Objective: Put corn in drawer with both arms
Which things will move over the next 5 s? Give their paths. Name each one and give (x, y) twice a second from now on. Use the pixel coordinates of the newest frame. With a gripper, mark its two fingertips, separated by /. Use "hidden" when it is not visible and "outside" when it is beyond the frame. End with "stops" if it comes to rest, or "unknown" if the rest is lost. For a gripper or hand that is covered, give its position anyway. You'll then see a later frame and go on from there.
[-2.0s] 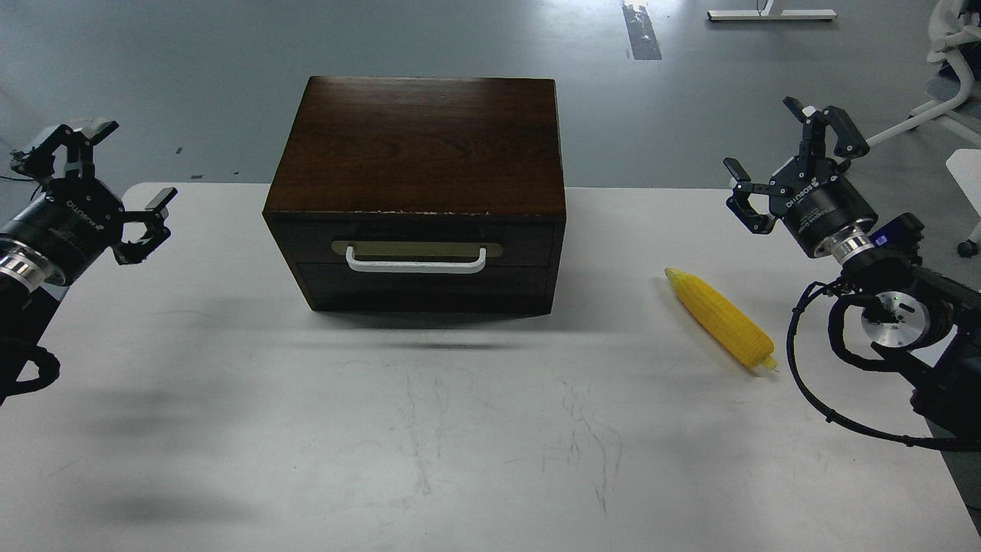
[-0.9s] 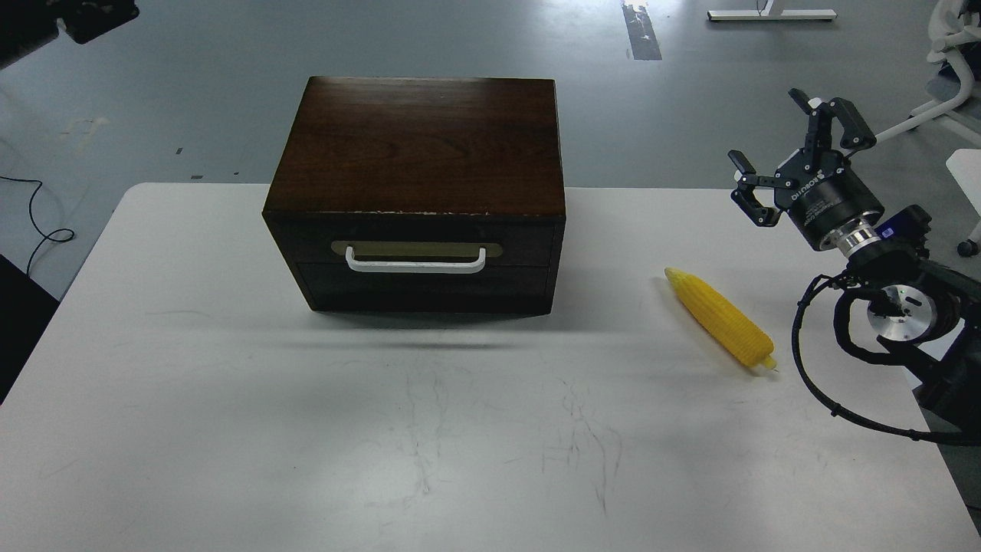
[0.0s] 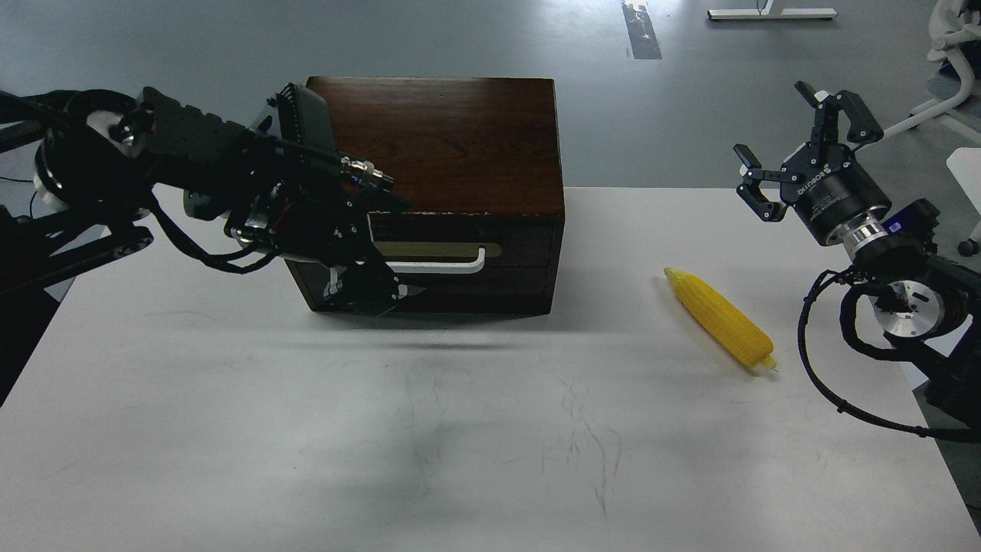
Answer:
robot's left gripper: (416, 275)/(396, 204) (414, 289)/(400, 219) (418, 303)/(407, 234) (417, 311)/(407, 244) (414, 315)/(404, 249) (415, 318)/(405, 252) (412, 324)/(402, 259) (417, 331)/(409, 266) (424, 346)/(419, 278) (424, 356)/(421, 287) (420, 359)/(418, 289)

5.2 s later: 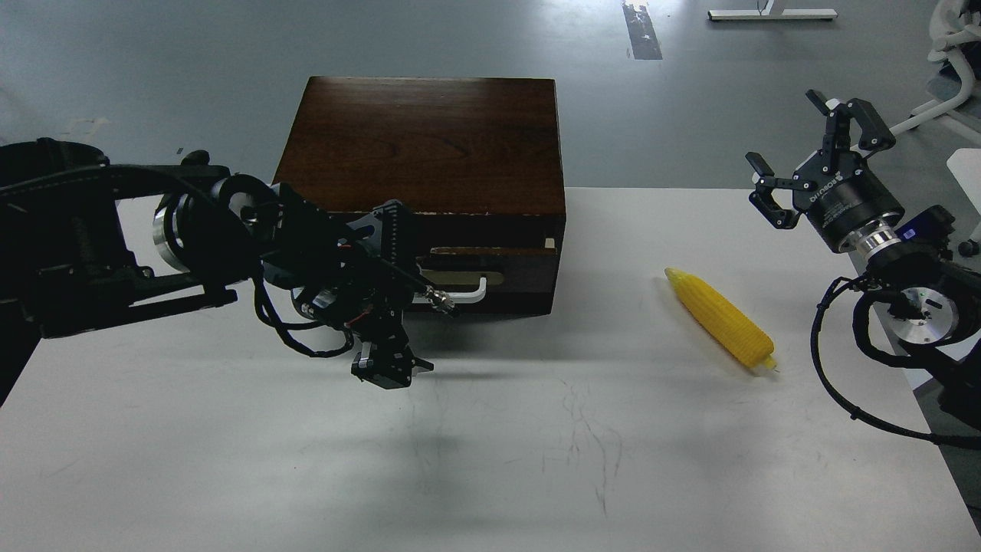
robot's left gripper: (425, 371)/(425, 299) (417, 384)/(418, 311) (408, 406)/(409, 331) (424, 393)/(415, 318) (383, 48)/(357, 75) outside/(173, 34) (103, 65)/(167, 132) (110, 55)/(177, 121) (112, 54)/(179, 120) (111, 49)/(179, 116) (105, 43)/(175, 110)
robot's right gripper: (814, 98)/(757, 154) (814, 98)/(757, 154) (813, 98)/(756, 154) (813, 97)/(756, 154) (814, 95)/(757, 152) (825, 94)/(772, 153) (788, 123)/(760, 183) (741, 199)/(776, 221) (711, 285)/(758, 272) (710, 313)/(754, 294) (724, 324)/(732, 319)

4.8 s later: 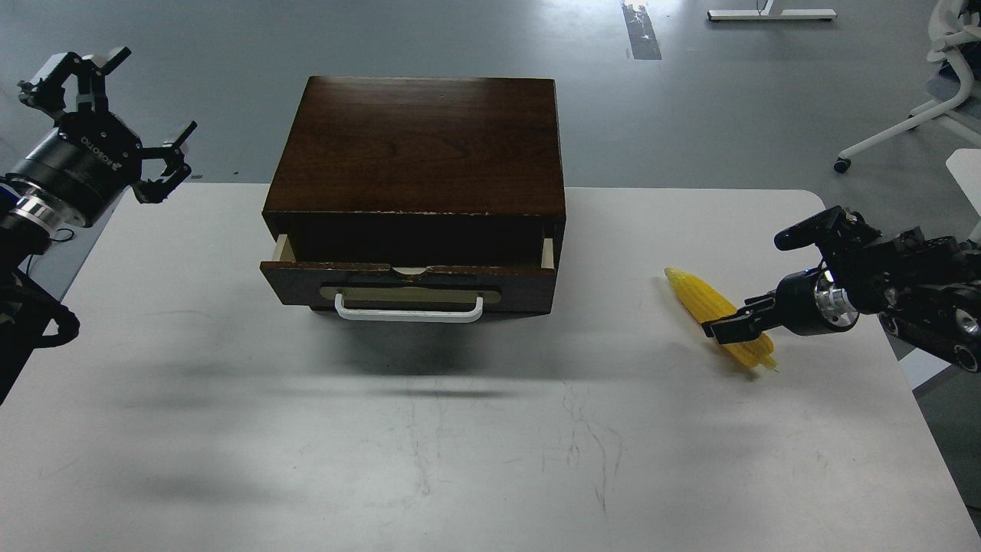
yellow corn cob: (722, 319) (722, 314) (641, 117) (497, 119) (436, 172) (440, 202) (445, 233) (449, 243) (454, 242) (442, 247) (444, 242)
robot's left gripper: (106, 43)/(175, 110) (104, 42)/(174, 109) (105, 42)/(175, 109) (101, 41)/(171, 108) (91, 38)/(162, 106) (80, 37)/(152, 106) (80, 38)/(152, 106) (78, 36)/(151, 104) stops
robot's right gripper: (713, 323)/(740, 309) (728, 320)/(728, 320) (670, 142)/(670, 142) (490, 122)/(490, 121) (463, 190)/(463, 189) (468, 227)/(468, 224) (475, 239)/(475, 234) (479, 248)/(479, 241) (482, 248)/(482, 237) (471, 253)/(471, 241) (473, 260)/(473, 227)

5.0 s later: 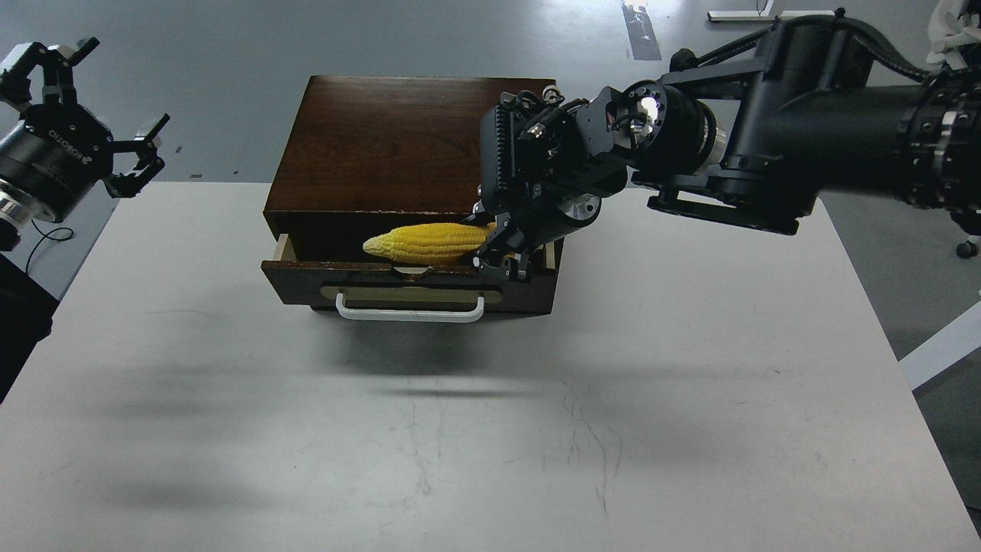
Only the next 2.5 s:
yellow corn cob: (444, 242) (446, 244) (443, 262) stops
robot's left gripper: (72, 33)/(146, 102) (72, 33)/(146, 102) (72, 33)/(146, 102) (71, 32)/(145, 101) (80, 38)/(152, 106) (97, 57)/(165, 123)
robot's right gripper: (473, 260)/(473, 227) (474, 266)/(475, 222) (473, 264)/(473, 220) (438, 176)/(453, 114) outside (701, 5)/(677, 73)

